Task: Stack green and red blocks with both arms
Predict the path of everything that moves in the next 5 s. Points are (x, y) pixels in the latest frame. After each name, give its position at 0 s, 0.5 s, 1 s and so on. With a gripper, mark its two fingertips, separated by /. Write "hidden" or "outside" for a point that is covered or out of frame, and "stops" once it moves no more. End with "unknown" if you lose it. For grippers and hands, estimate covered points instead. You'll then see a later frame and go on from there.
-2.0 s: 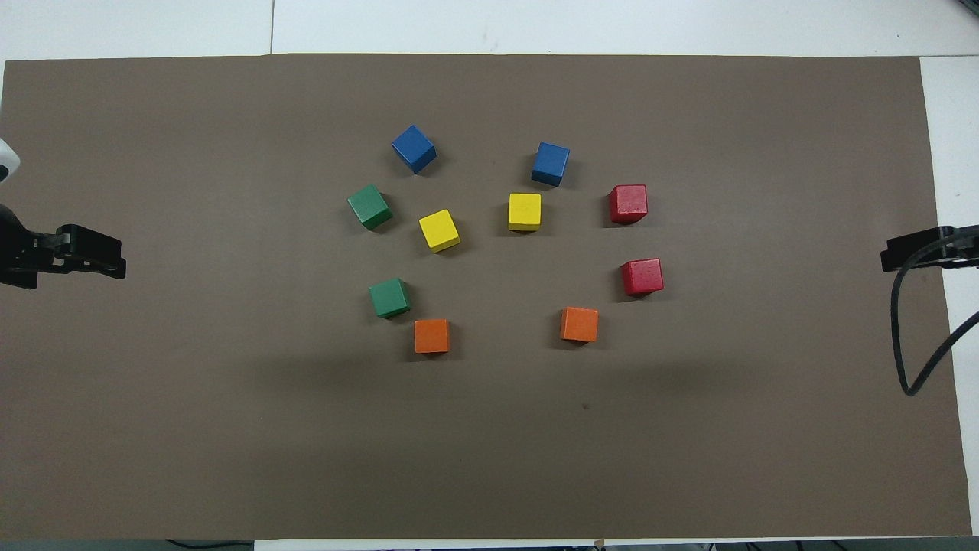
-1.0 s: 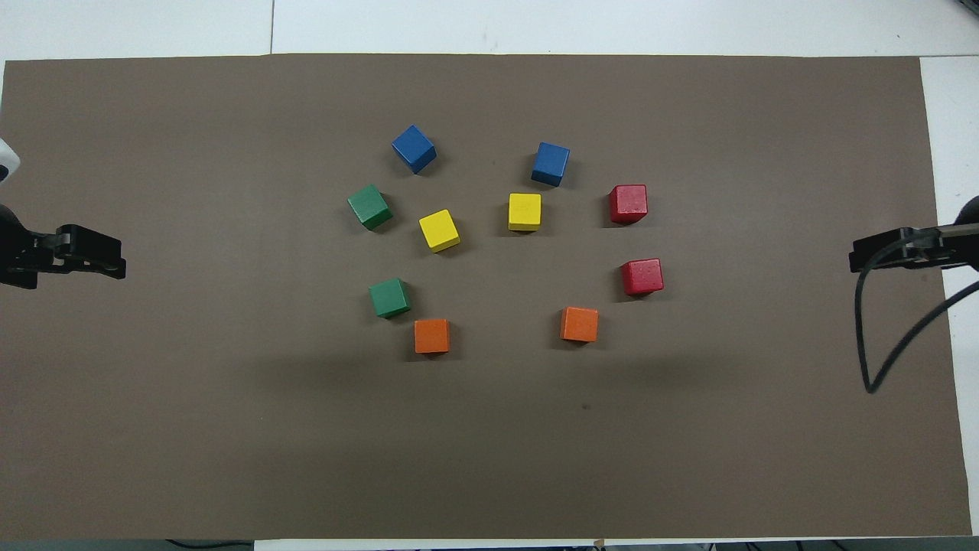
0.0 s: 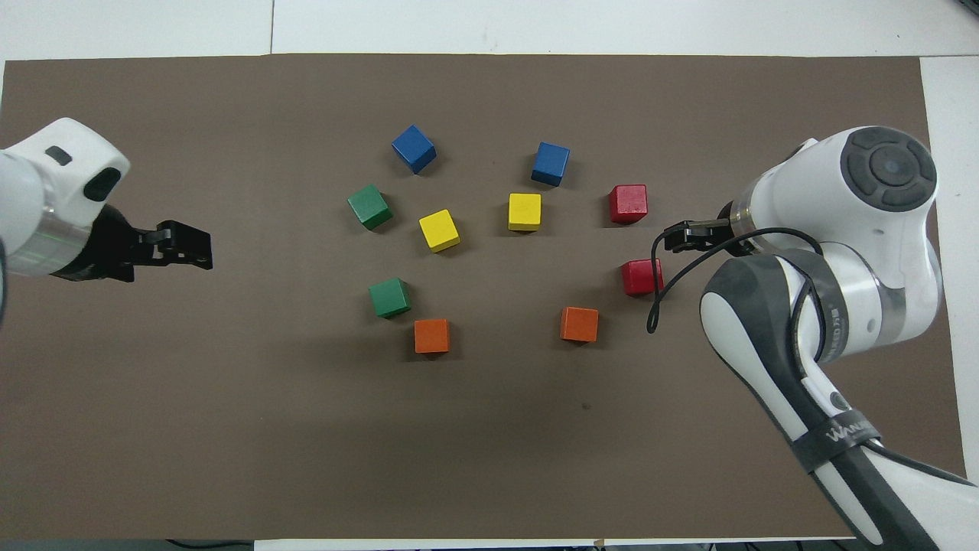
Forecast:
green block: (390, 298) (390, 298) (390, 298) (390, 298) (390, 298) (390, 298) (390, 298) (371, 295) (302, 284) (225, 264) (187, 257)
red block: (642, 277) (642, 277) (642, 277) (642, 277) (642, 277) (642, 277) (643, 277) (666, 269) (740, 241) (781, 248) (777, 248)
robot's left gripper: (202, 259)/(129, 271) (319, 247)/(255, 264) (382, 263)/(324, 282) (395, 278)/(341, 299) (421, 288)/(371, 310) (418, 289)/(368, 310) (418, 288)/(370, 309) (409, 296)/(381, 309) (319, 284)/(287, 293) (241, 269)/(209, 272) (194, 262)/(160, 264)
robot's right gripper: (743, 244)/(681, 245) (708, 238)/(648, 238) (685, 258)/(628, 262) (677, 273)/(623, 280) (676, 278)/(623, 286) (677, 275)/(624, 282) (675, 273)/(624, 280) (666, 273)/(635, 277) (760, 240)/(727, 244) (803, 248)/(770, 252) (797, 246)/(765, 250)

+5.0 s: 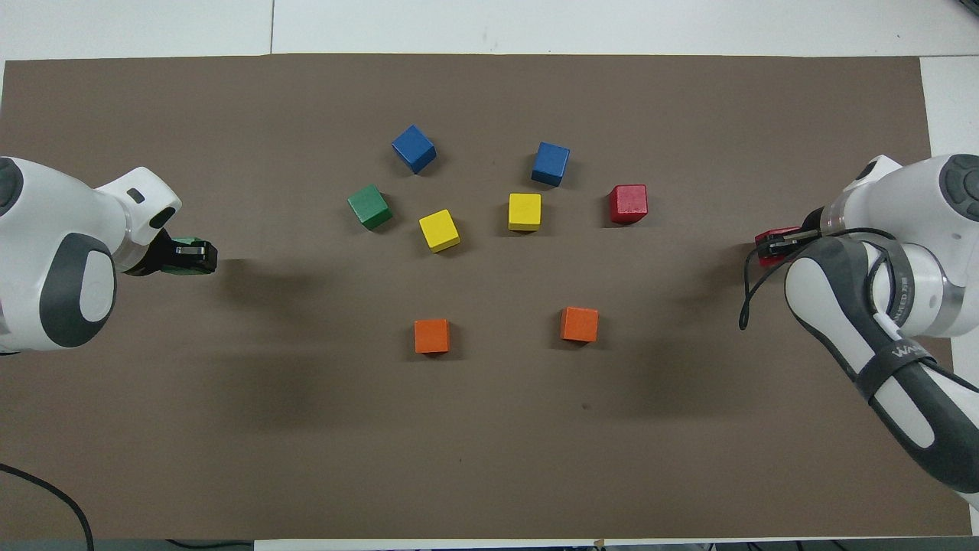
green block: (187, 257) (191, 261) (196, 265) (208, 265) stops
robot's left gripper: (193, 263)/(160, 264) (214, 268)/(184, 272) (217, 267)/(187, 271) (227, 267)/(197, 271) (232, 259)/(180, 266) (265, 200)/(210, 217) (360, 174)/(312, 202) (379, 176)/(333, 205) (394, 184)/(349, 212) (390, 186)/(346, 214) (380, 204)/(354, 219)
robot's right gripper: (797, 246)/(765, 250) (795, 243)/(763, 247) (787, 246)/(757, 250) (788, 246)/(757, 250) (788, 246)/(757, 250) (787, 247)/(756, 251) (801, 244)/(747, 251) (788, 223)/(732, 232) (744, 195)/(684, 205) (686, 193)/(627, 197) (678, 187)/(621, 190)

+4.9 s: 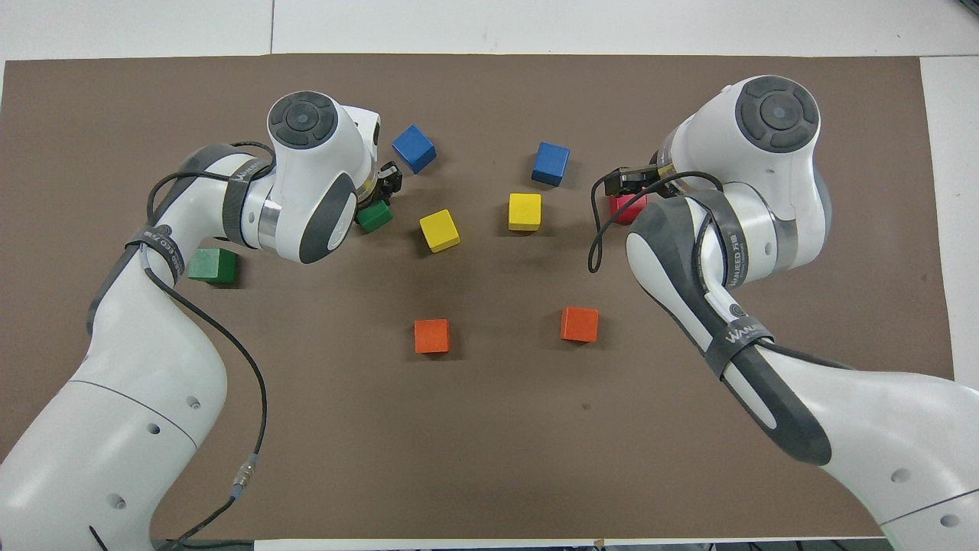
green block: (370, 211) (330, 220) (264, 235) (215, 245) (184, 255) stops
red block: (629, 204) (629, 204) (629, 204) (631, 204) (667, 199) (758, 194) (786, 211) (776, 232) (777, 241) stops
robot's left gripper: (381, 198)/(356, 214) (349, 207)/(319, 222) (227, 244)/(192, 249) (212, 251)/(179, 250) (210, 251)/(178, 250) (214, 254)/(181, 253) (209, 257)/(176, 257) (210, 257)/(178, 256) (212, 256)/(179, 256) (212, 255)/(180, 255) (224, 257)/(169, 258)
robot's right gripper: (680, 186)/(622, 190) (671, 182)/(615, 186) (659, 187)/(606, 191) (651, 197)/(607, 200) (677, 193)/(646, 195) (812, 185)/(778, 191) (797, 205)/(764, 211) (792, 217)/(760, 221) (795, 224)/(763, 229) stops

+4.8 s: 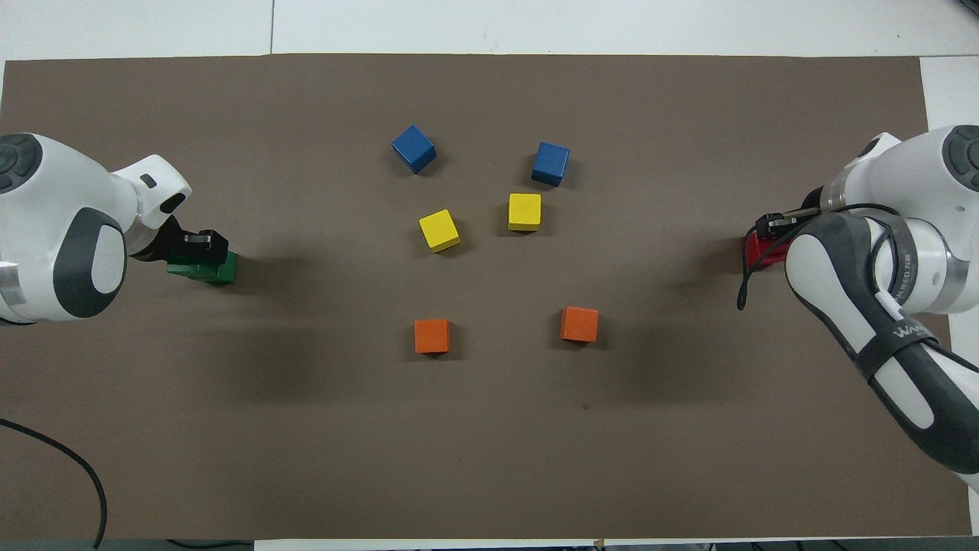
robot's left gripper: (217, 255)/(177, 256) (224, 257)/(169, 258) (190, 239)/(126, 241) (141, 248)/(67, 252) (141, 257)/(66, 260) (139, 265)/(64, 269) (129, 267)/(53, 273) (130, 257)/(56, 264) (130, 254)/(56, 262) (129, 253)/(55, 261) (122, 236)/(43, 242)
robot's right gripper: (798, 229)/(766, 233) (796, 234)/(764, 236) (795, 236)/(763, 239) (795, 237)/(763, 240) (795, 237)/(763, 240) (795, 237)/(762, 240) (810, 236)/(754, 240) (803, 213)/(745, 220) (845, 197)/(774, 205) (957, 236)/(864, 246) outside/(886, 251)

